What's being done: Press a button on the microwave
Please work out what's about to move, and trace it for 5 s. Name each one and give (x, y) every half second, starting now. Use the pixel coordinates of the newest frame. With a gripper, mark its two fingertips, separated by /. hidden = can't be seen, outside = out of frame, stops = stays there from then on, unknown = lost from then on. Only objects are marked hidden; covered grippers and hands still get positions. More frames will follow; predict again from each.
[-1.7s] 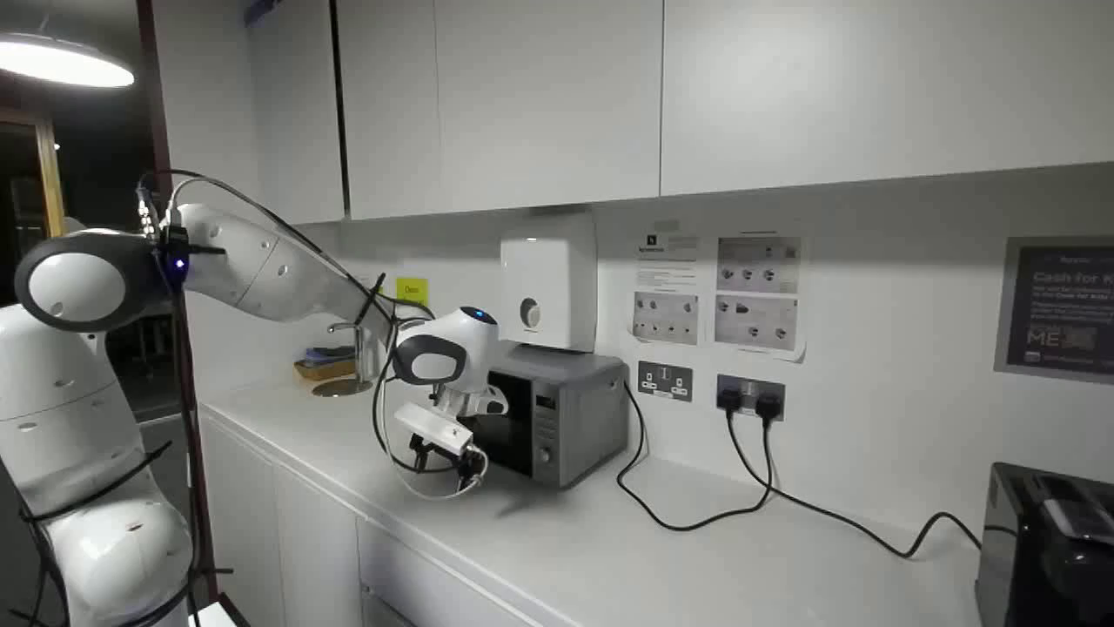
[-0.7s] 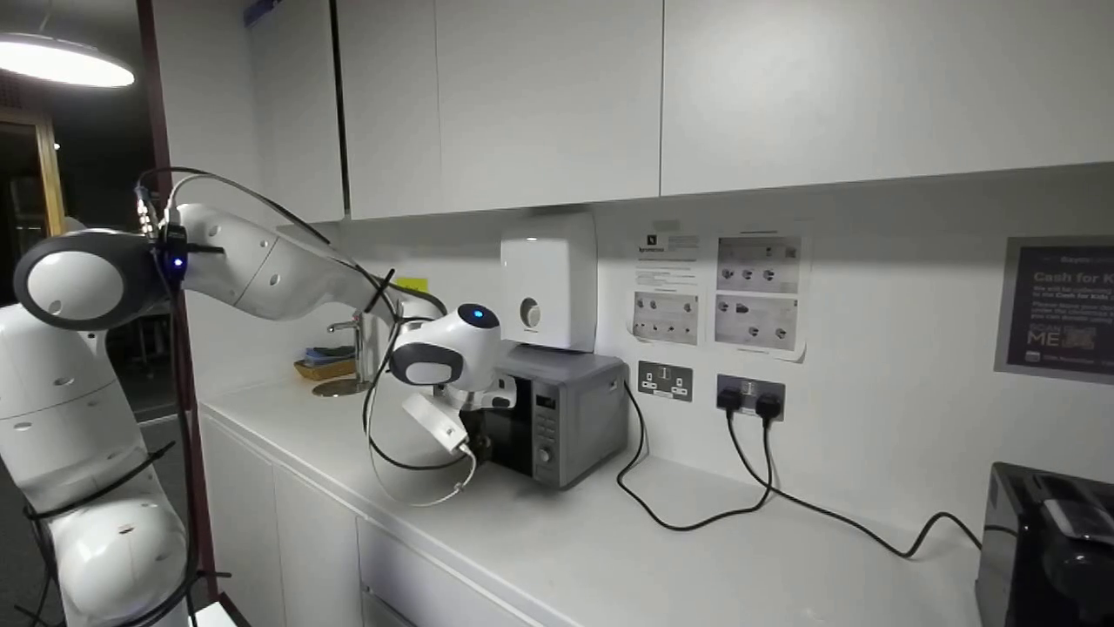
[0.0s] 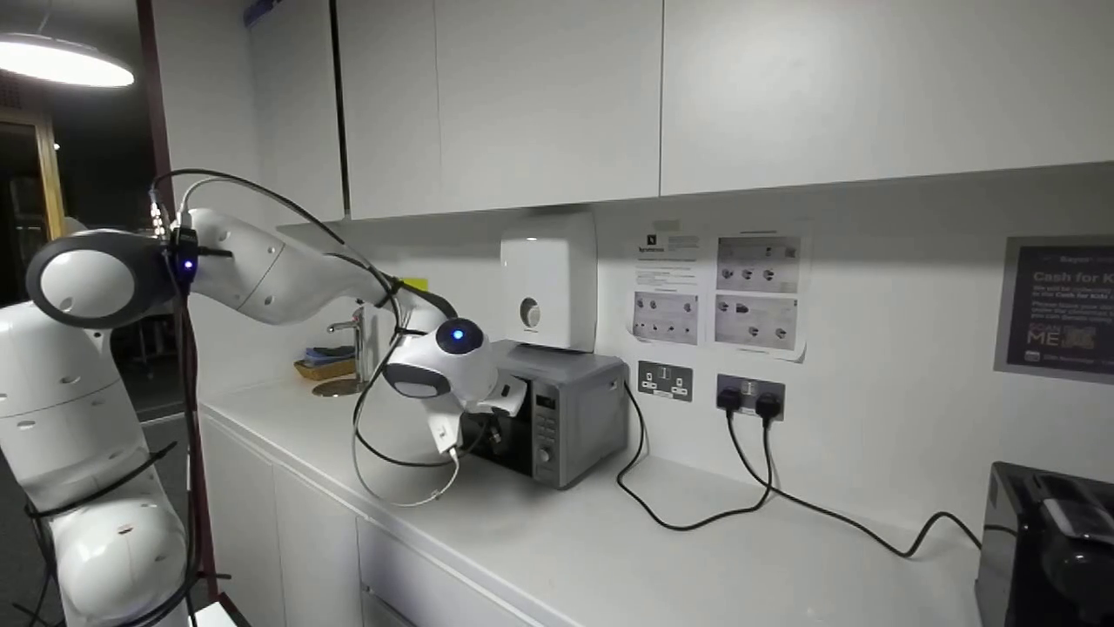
gripper: (500, 450)/(484, 417) (506, 438)/(501, 401) (513, 432)/(513, 391) (509, 467)/(516, 426) (510, 457)/(517, 430) (520, 423)/(520, 420) (522, 422)/(522, 421) (521, 423)/(522, 423) (525, 417)/(525, 416) (534, 423)/(534, 422) (543, 426)/(543, 426)

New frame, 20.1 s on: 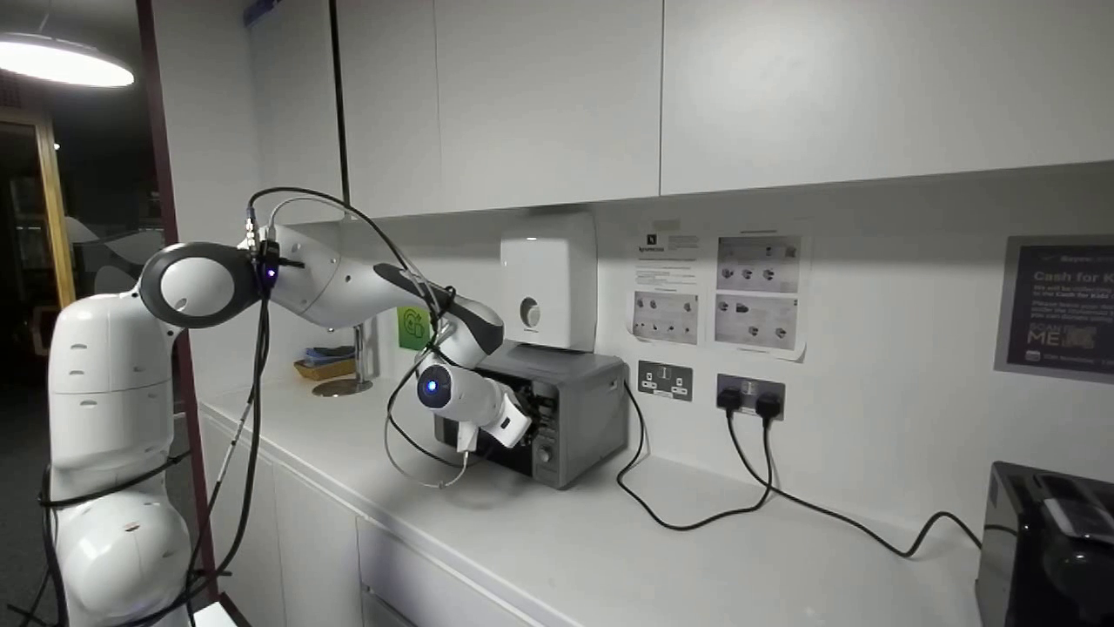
gripper: (545, 424)/(545, 424) (547, 423)/(547, 423) (548, 424)/(548, 424) (549, 424)/(549, 424) (544, 434)/(544, 433) (534, 441)/(534, 440) (522, 439)/(522, 438) (511, 428)/(510, 428) (504, 404)/(504, 403) (507, 399)/(507, 399) (495, 407)/(495, 407)

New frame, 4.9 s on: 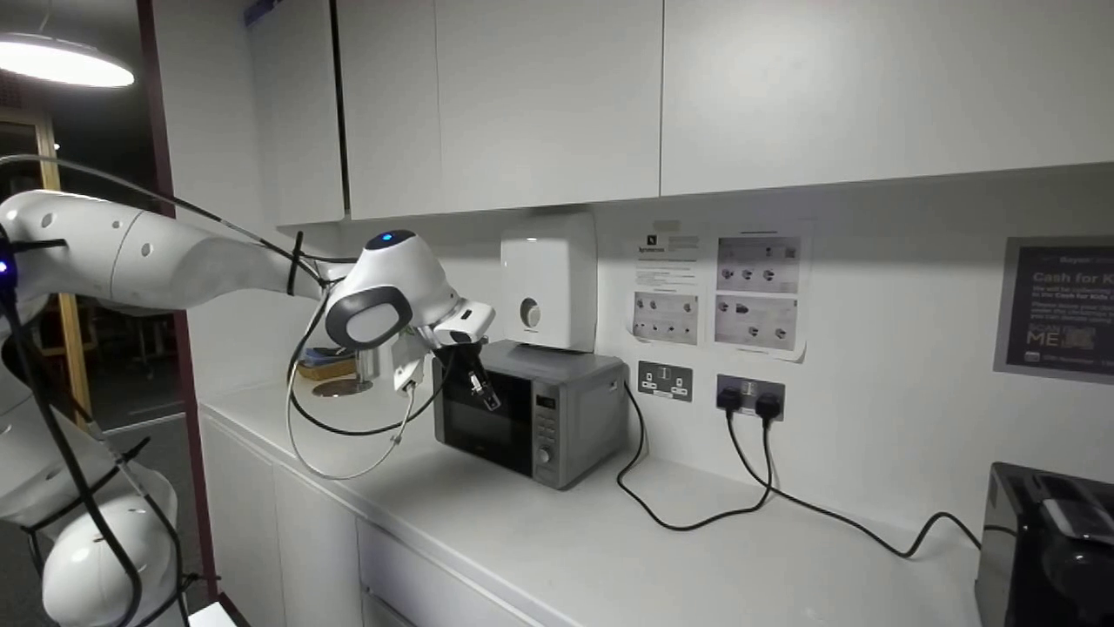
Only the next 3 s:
gripper: (497, 406)/(496, 405) (496, 408)/(496, 408) (494, 407)/(494, 407) (498, 400)/(498, 400) (507, 399)/(497, 394) (513, 400)/(487, 386) (514, 400)/(485, 385)

